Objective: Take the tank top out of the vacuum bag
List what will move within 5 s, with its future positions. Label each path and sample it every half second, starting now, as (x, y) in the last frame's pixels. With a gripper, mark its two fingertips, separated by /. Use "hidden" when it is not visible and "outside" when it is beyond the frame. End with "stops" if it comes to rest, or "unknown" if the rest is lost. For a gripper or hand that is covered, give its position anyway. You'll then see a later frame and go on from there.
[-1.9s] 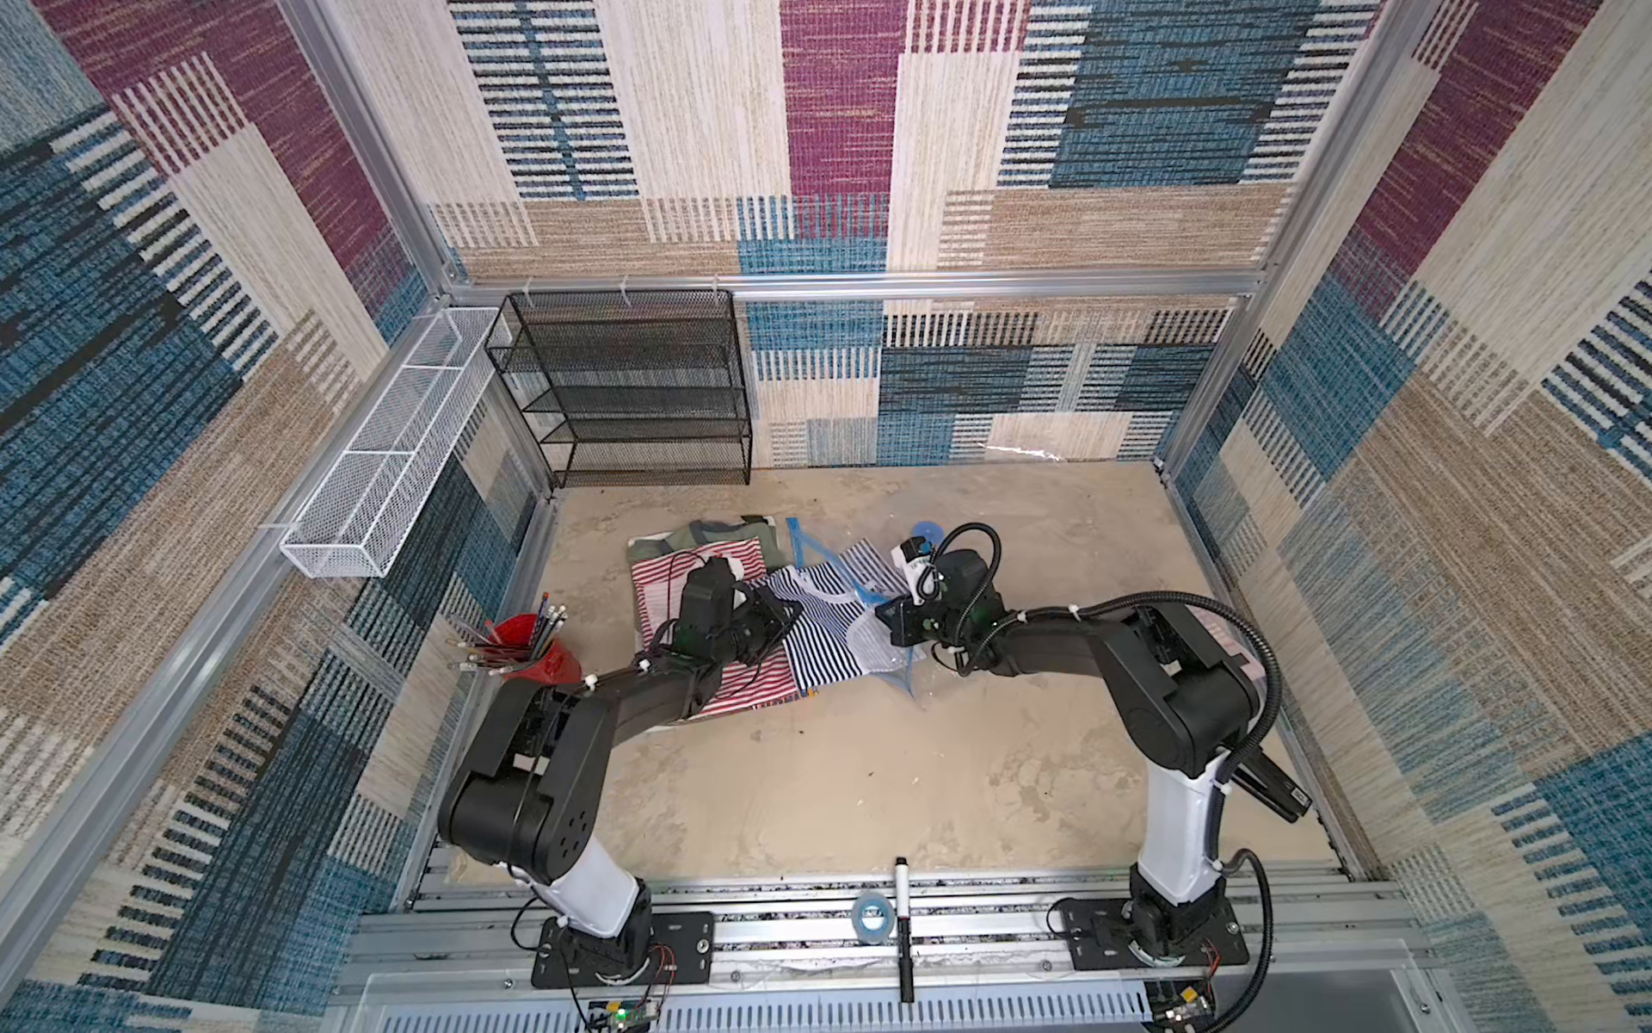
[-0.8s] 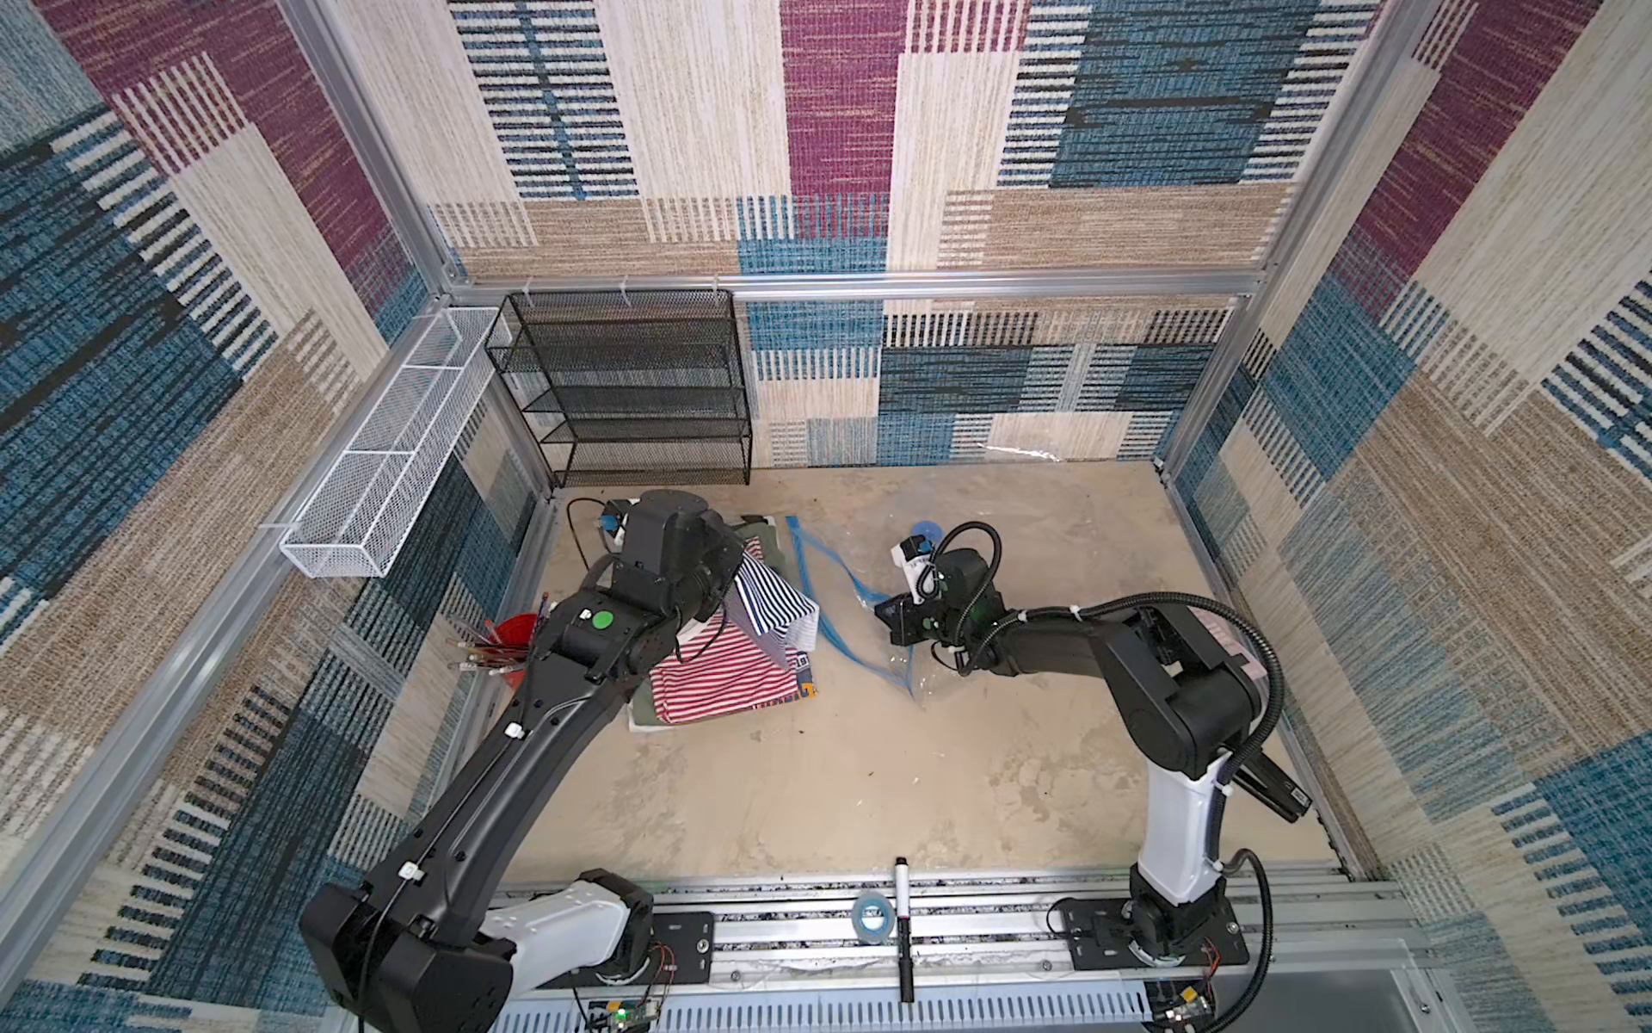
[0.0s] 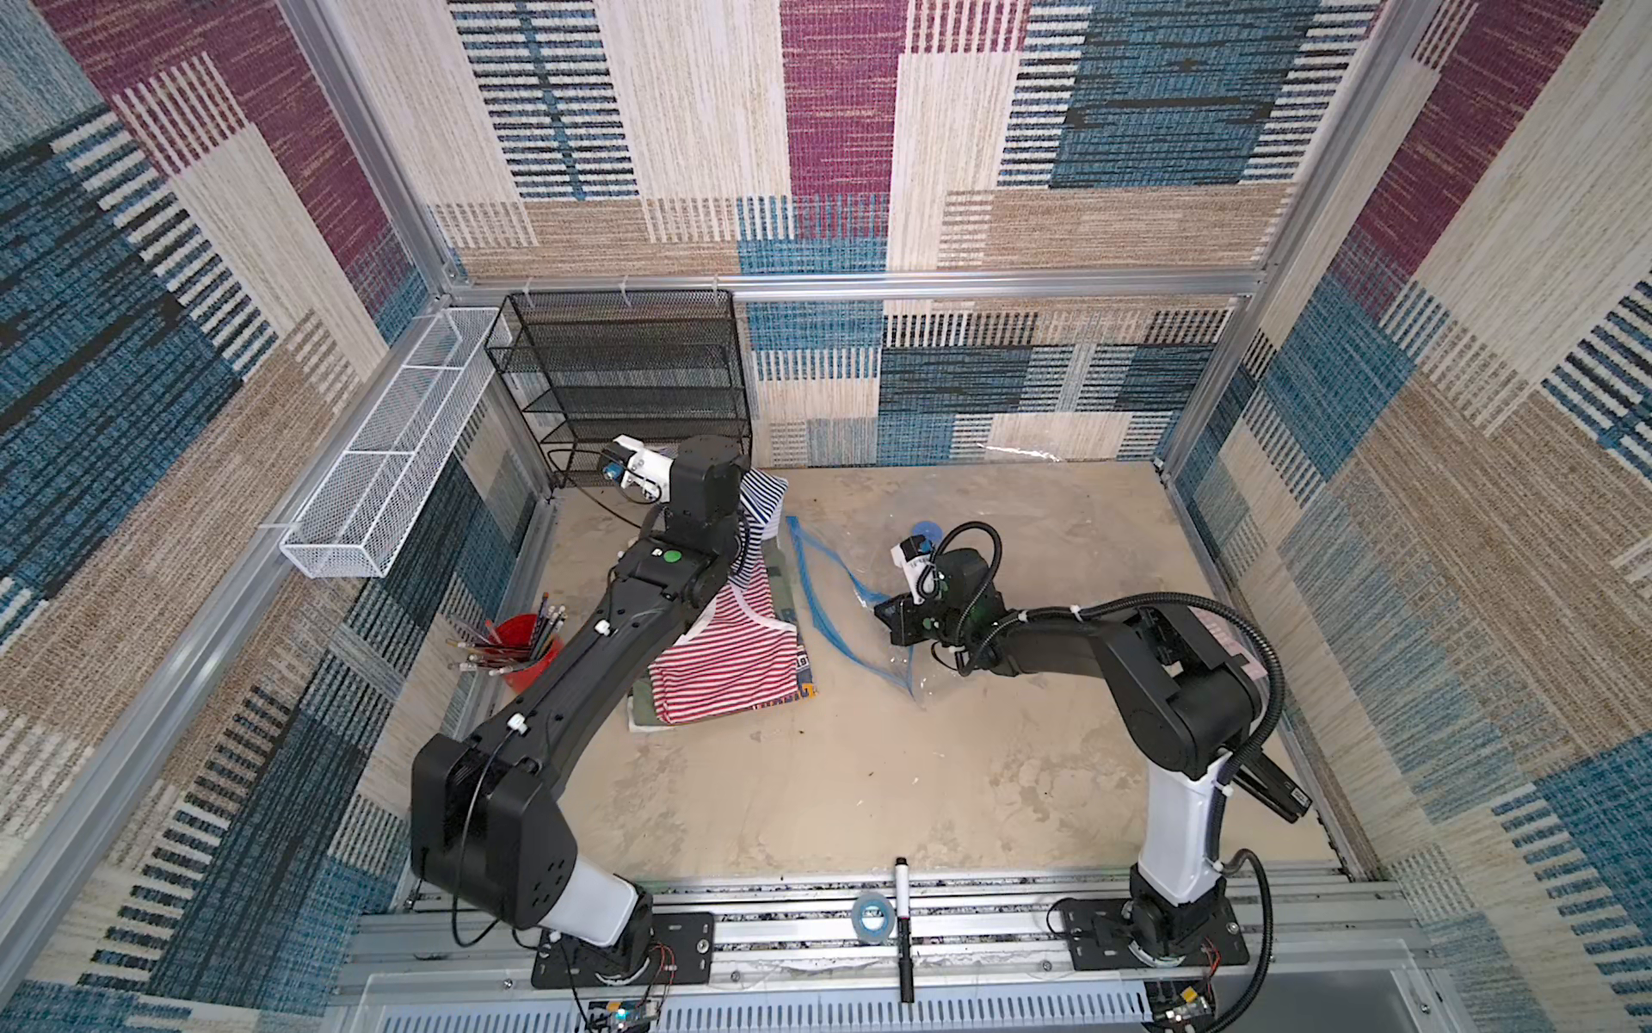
navy and white striped tank top: (749, 524) (749, 486) (728, 486) (714, 513) (706, 567) (697, 599) (697, 615) stops
robot's left gripper: (700, 449)/(701, 447) (701, 413)/(702, 411) (686, 419)/(686, 417) (680, 476)/(680, 474) (685, 576)/(685, 574) (688, 650)/(688, 648) (670, 698)/(676, 674) (719, 689)/(743, 679) (761, 683)/(784, 689) (754, 689)/(759, 691) (745, 670)/(745, 670)

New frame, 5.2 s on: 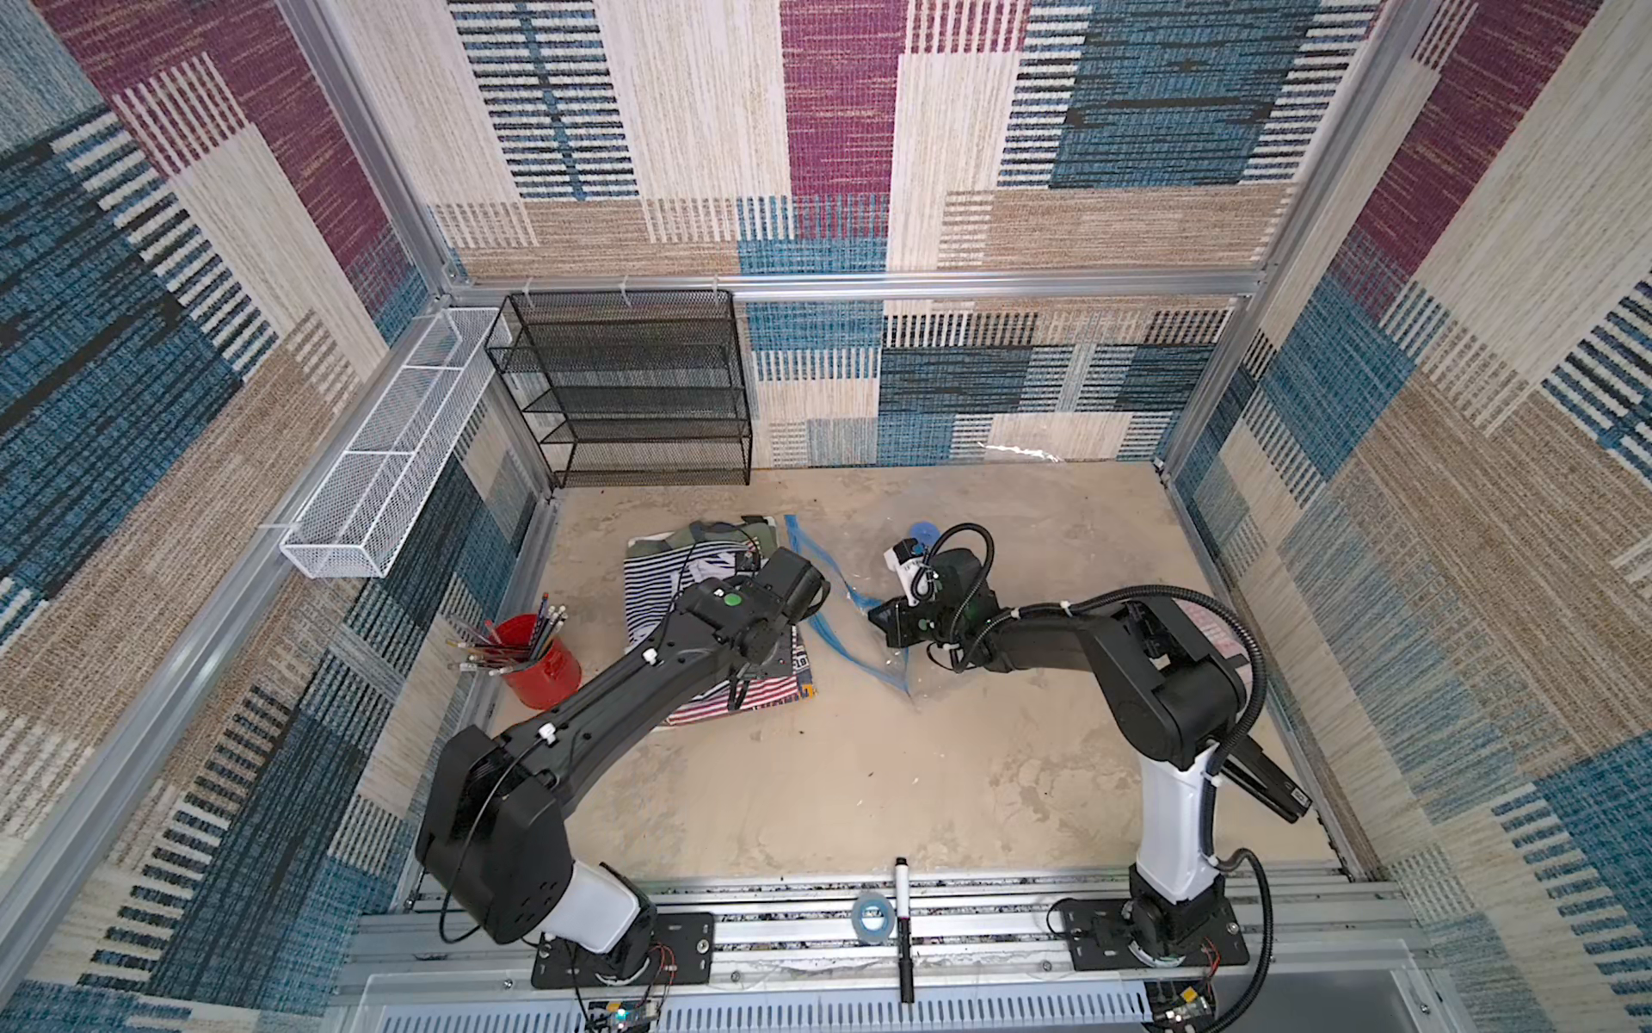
robot's left gripper: (748, 655)/(748, 655) (766, 636)/(766, 636) (786, 664)/(801, 662) (680, 691)/(698, 683) (680, 721)/(698, 712) (717, 568)/(735, 559) (731, 540)/(736, 530) (713, 526)/(721, 516) (682, 627)/(695, 614) (708, 603)/(724, 593) (783, 643)/(796, 635)

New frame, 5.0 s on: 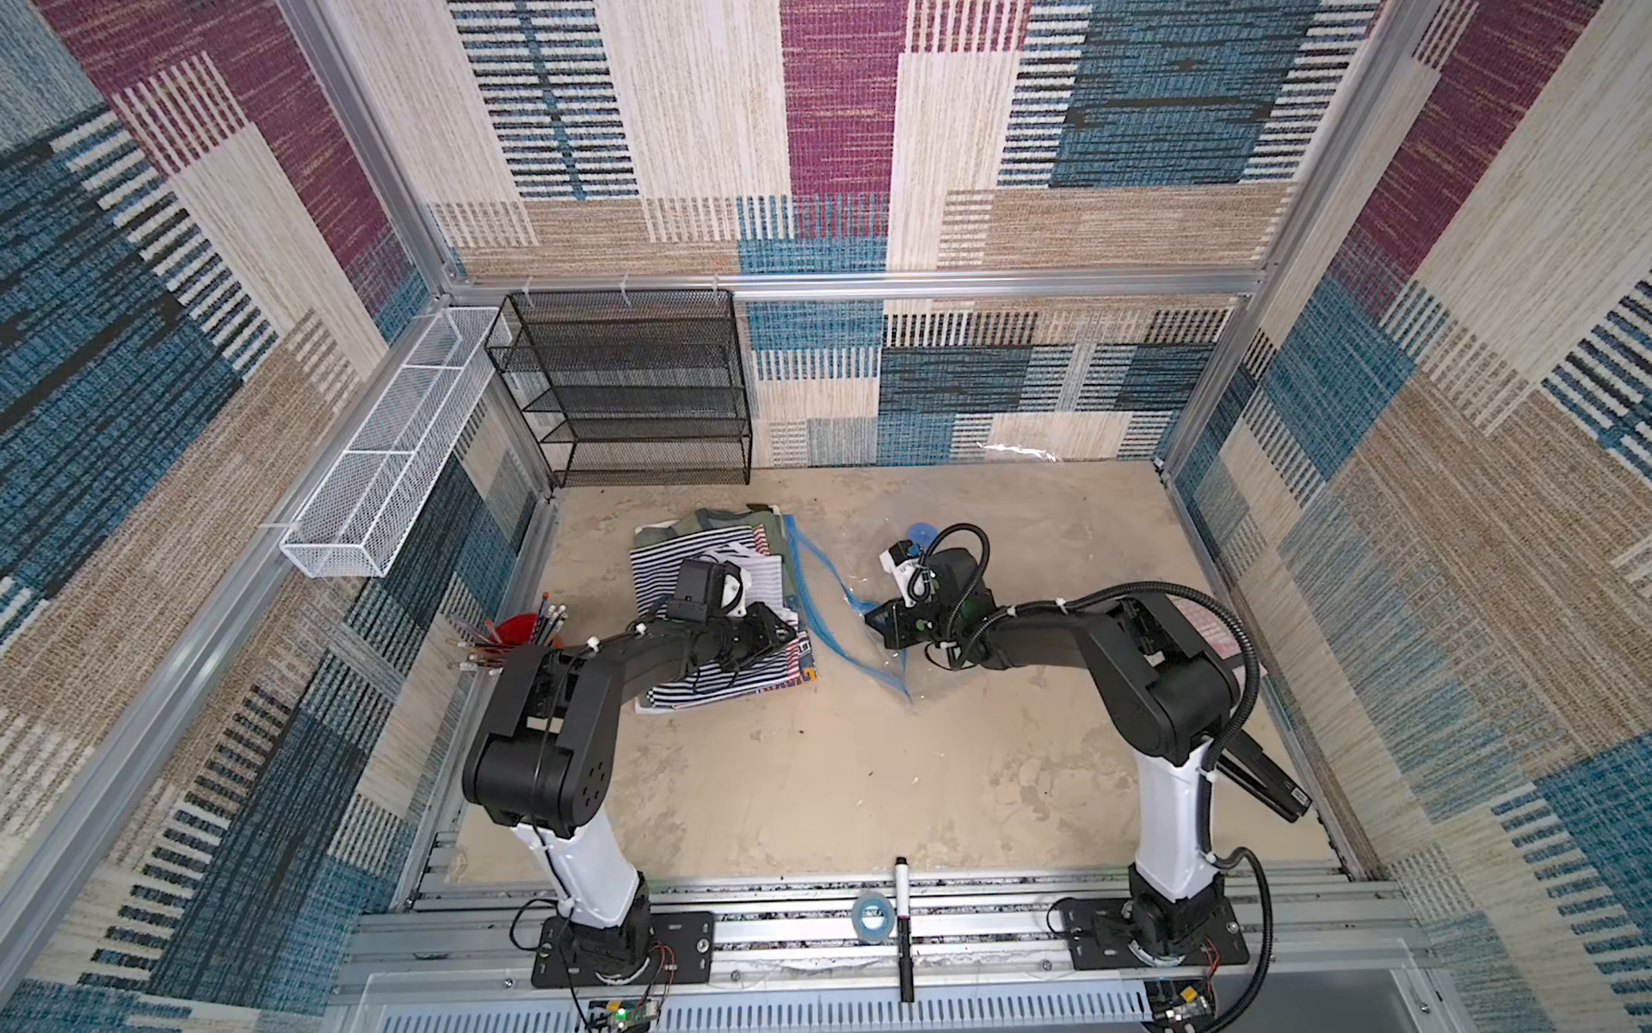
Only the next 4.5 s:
clear vacuum bag with blue zip: (919, 594) (919, 594) (919, 594) (919, 582) (921, 551) (927, 562) stops
robot's left gripper: (783, 643)/(796, 635) (702, 620)/(717, 614) (648, 651)/(662, 645) (653, 623)/(668, 616) (695, 629)/(726, 623) (670, 680)/(724, 669) (582, 690)/(652, 668) (601, 634)/(665, 622) (620, 624)/(683, 618) (623, 623)/(685, 617)
robot's right gripper: (865, 619)/(866, 619) (865, 620)/(866, 619) (865, 619)/(866, 619) (866, 614)/(868, 613) (841, 556)/(864, 550) (887, 543)/(937, 527) (1070, 624)/(1140, 633) (1067, 616)/(1136, 617) (1057, 603)/(1124, 599) (1055, 598)/(1121, 593)

